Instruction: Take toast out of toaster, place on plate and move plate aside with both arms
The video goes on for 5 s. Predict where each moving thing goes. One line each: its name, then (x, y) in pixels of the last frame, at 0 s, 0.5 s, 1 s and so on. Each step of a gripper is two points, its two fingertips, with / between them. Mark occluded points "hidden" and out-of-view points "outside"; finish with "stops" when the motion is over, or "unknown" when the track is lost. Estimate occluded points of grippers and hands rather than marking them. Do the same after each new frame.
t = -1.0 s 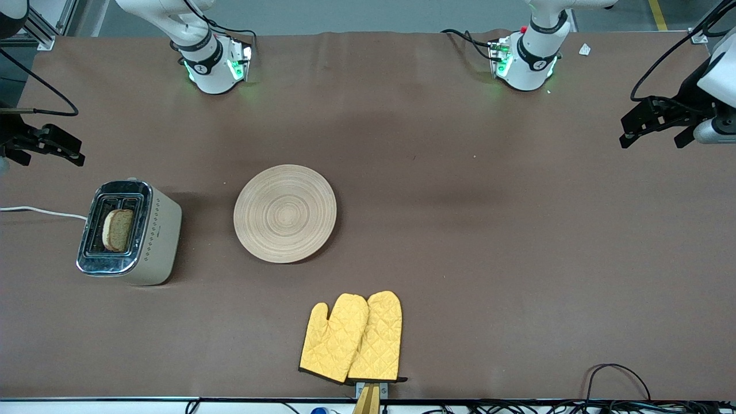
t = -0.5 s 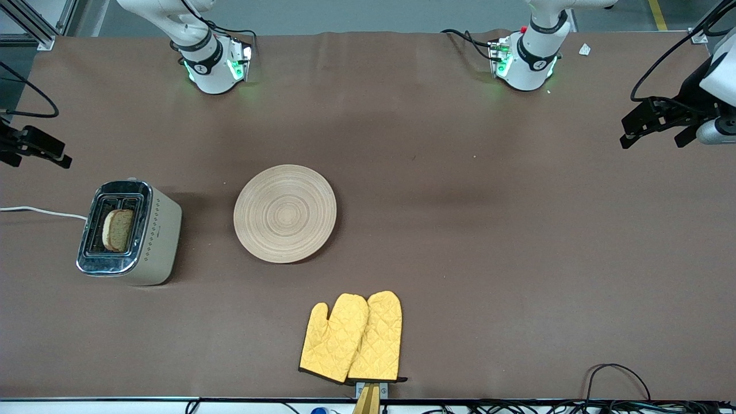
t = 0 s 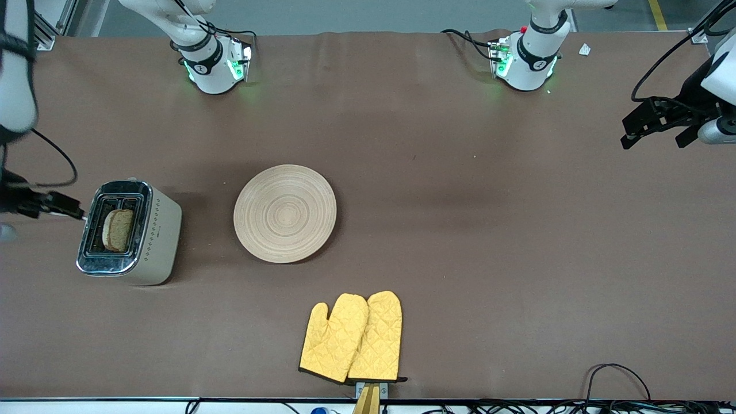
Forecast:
slice of toast: (117, 230) (117, 230) (122, 229) (172, 219) (245, 217) (292, 219) (286, 217) (277, 217) stops
robot's left gripper: (626, 145)/(676, 143) (626, 146)/(676, 145) (624, 149)/(674, 147) (624, 149)/(673, 147) (624, 149)/(674, 148) (624, 149)/(673, 148) (623, 149)/(673, 148) (612, 150)/(660, 151) (515, 183)/(543, 185) (409, 222)/(428, 224) (339, 216)/(357, 218)
robot's right gripper: (38, 214)/(79, 215) (86, 235)/(116, 235) (106, 234)/(110, 234) (113, 211)/(117, 211) (235, 220)/(238, 221) (304, 215)/(307, 215) (268, 219)/(271, 219) (248, 221)/(256, 221) (201, 223)/(224, 221) (128, 219)/(159, 215) (44, 198)/(89, 193)

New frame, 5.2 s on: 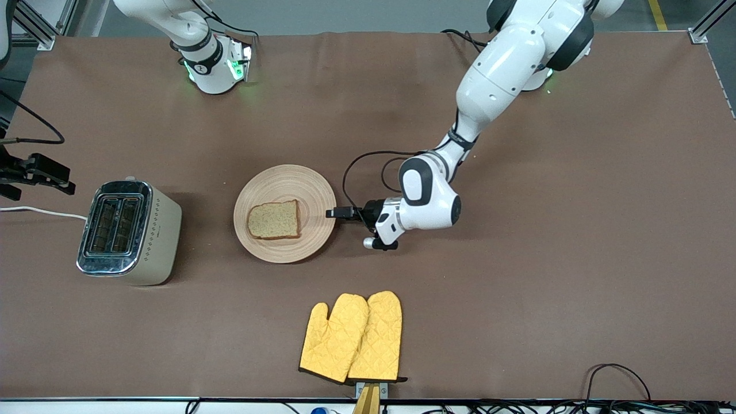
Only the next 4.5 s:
slice of toast: (274, 220) (272, 223) (302, 227) (386, 231) (470, 234) (512, 231) stops
round wooden plate: (285, 214) (283, 215) (313, 218) (398, 222) (483, 227) (526, 225) stops
robot's left gripper: (325, 214)/(344, 216) (322, 214)/(329, 216) (325, 222)/(327, 223) (413, 249)/(415, 250) (532, 243)/(532, 244) (573, 231)/(573, 232) (570, 230)/(570, 235) (601, 240)/(614, 255) (588, 223)/(628, 243) (600, 169)/(650, 172)
robot's right gripper: (21, 196)/(71, 190) (10, 190)/(62, 185) (11, 180)/(61, 175) (14, 175)/(65, 171) (14, 175)/(66, 171) (14, 175)/(66, 171) (13, 175)/(65, 171) (12, 175)/(64, 171) (10, 171)/(62, 168) outside/(34, 139)

